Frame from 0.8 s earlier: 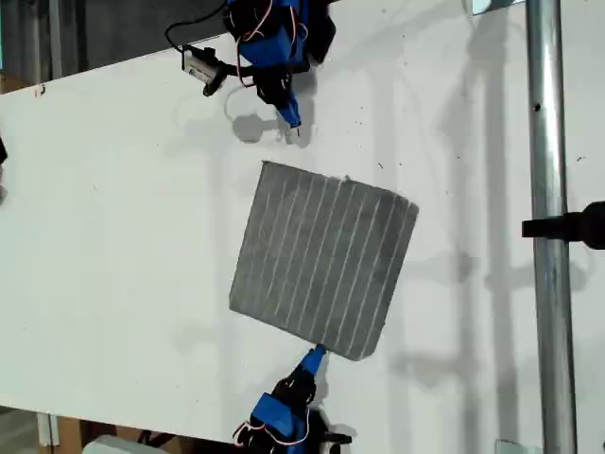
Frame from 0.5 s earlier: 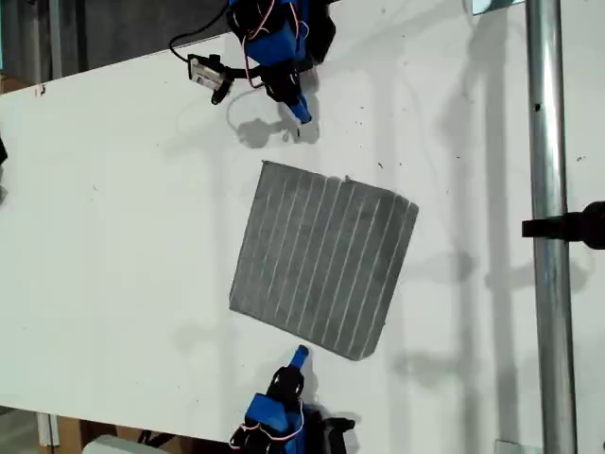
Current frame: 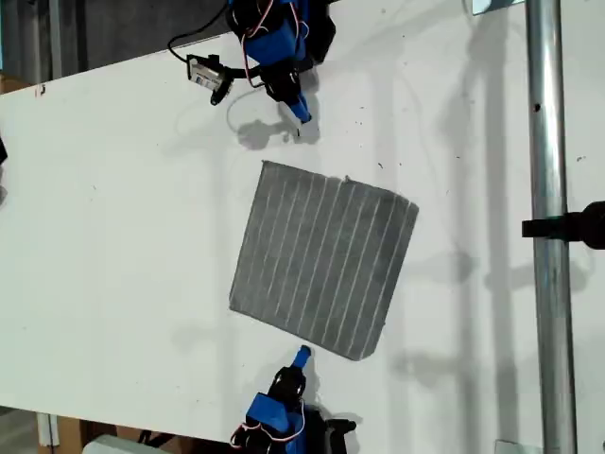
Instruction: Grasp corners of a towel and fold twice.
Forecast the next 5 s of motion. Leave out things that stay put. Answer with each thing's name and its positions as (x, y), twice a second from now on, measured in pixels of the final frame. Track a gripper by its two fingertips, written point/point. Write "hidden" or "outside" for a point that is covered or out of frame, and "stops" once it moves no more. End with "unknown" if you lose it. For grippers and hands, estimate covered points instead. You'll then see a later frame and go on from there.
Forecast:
gray striped towel: (321, 258) (321, 258) (321, 259) (321, 261) (321, 262) (321, 262) (321, 263) (321, 263) (322, 258) (300, 250) (271, 246)
robot's left gripper: (309, 346)/(309, 346) (310, 347)/(310, 347) (311, 347)/(311, 347) (312, 347)/(312, 347) (312, 347)/(312, 347) (308, 348)/(308, 348) (348, 360)/(329, 364) (359, 349)/(338, 355) (363, 346)/(362, 346) (321, 328)/(321, 328) (246, 310)/(246, 310)
robot's right gripper: (303, 115)/(303, 115) (318, 138)/(318, 138) (367, 173)/(390, 200) (384, 186)/(406, 210) (386, 212)/(389, 216) (382, 206)/(382, 206) (383, 207)/(383, 208) (385, 209)/(385, 209) (398, 209)/(398, 210) (342, 186)/(342, 187) (257, 167)/(257, 168)

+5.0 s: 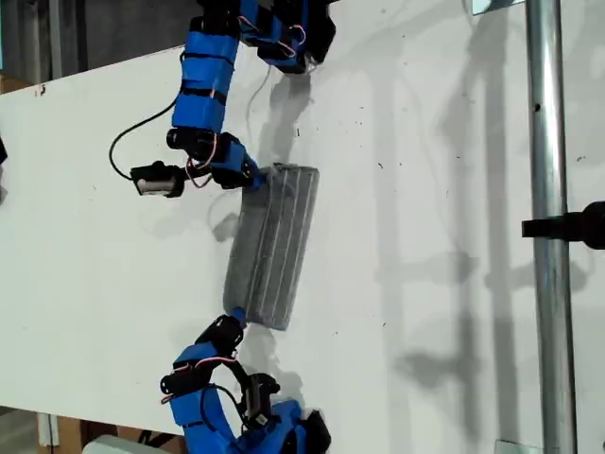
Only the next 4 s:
gray striped towel: (271, 246) (278, 245) (280, 247) (280, 245) (285, 219) (290, 195) (290, 204) (290, 213) (289, 220)
robot's left gripper: (246, 310)/(246, 310) (277, 310)/(276, 311) (270, 327)/(261, 338) (316, 353)/(310, 357) (321, 359)/(317, 360) (326, 358)/(322, 360) (329, 356)/(327, 365) (332, 358)/(323, 360) (332, 358)/(324, 359)
robot's right gripper: (257, 167)/(257, 168) (302, 179)/(302, 179) (288, 145)/(296, 180) (307, 143)/(298, 180) (292, 182)/(288, 200) (286, 124)/(286, 126) (287, 209)/(287, 212) (240, 195)/(235, 213) (275, 117)/(275, 117)

